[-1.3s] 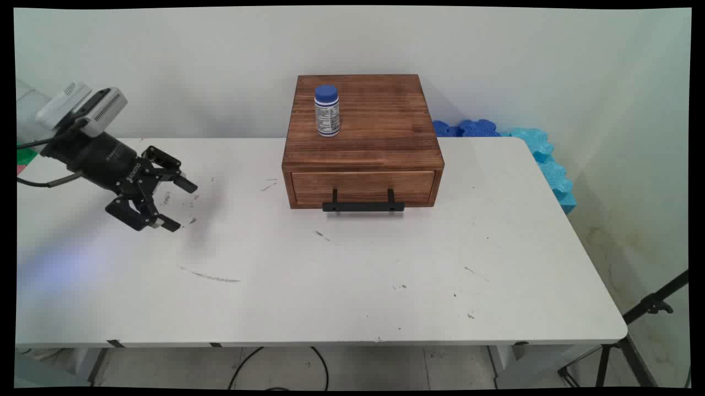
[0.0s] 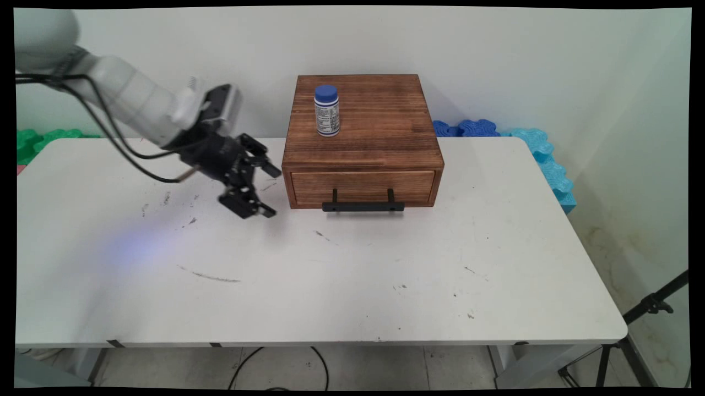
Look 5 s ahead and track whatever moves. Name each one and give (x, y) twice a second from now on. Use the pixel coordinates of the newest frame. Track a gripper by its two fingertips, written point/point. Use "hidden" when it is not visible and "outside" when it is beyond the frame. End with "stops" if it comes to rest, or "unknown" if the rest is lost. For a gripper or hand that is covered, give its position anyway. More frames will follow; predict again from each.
wooden drawer with black handle: (362, 188) (362, 188) (362, 188) (362, 188) (362, 188) (362, 188) (363, 191) (364, 194) (365, 198) (365, 202) (366, 208)
black robot gripper: (279, 174)/(273, 213) (316, 178)/(314, 217) (343, 183)/(344, 221) (353, 192)/(357, 228) (358, 198)/(363, 234) (364, 205)/(369, 240) (366, 212)/(372, 248) (368, 218)/(373, 256) (368, 226)/(373, 266) (367, 238)/(373, 278) (367, 250)/(372, 291)

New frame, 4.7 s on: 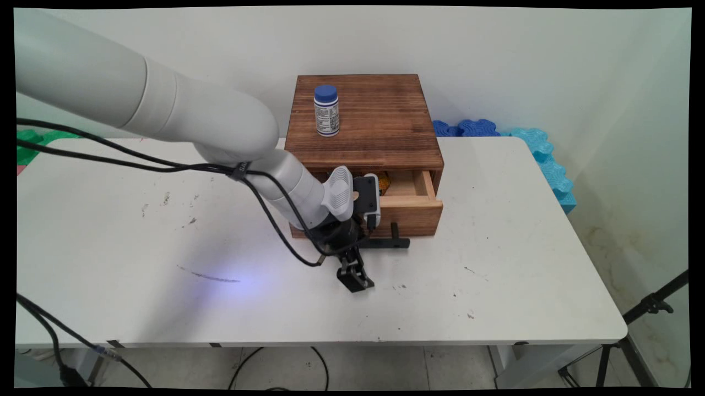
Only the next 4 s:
wooden drawer with black handle: (366, 205) (367, 210) (368, 216) (369, 222) (370, 229) (371, 234) (371, 238) stops
blue snack packet: hidden hidden (354, 183) (354, 190) (354, 198) (354, 204) (354, 209) stops
orange and green snack bag: (370, 179) (371, 187) (372, 195) (373, 203) (373, 212) (373, 219) (373, 225) stops
black robot gripper: (367, 243)/(372, 284) (366, 256)/(371, 298) (366, 269)/(370, 313) (366, 282)/(370, 328) (366, 296)/(370, 344) (366, 306)/(371, 355) (367, 315)/(371, 365) (367, 316)/(371, 366) (367, 321)/(371, 372)

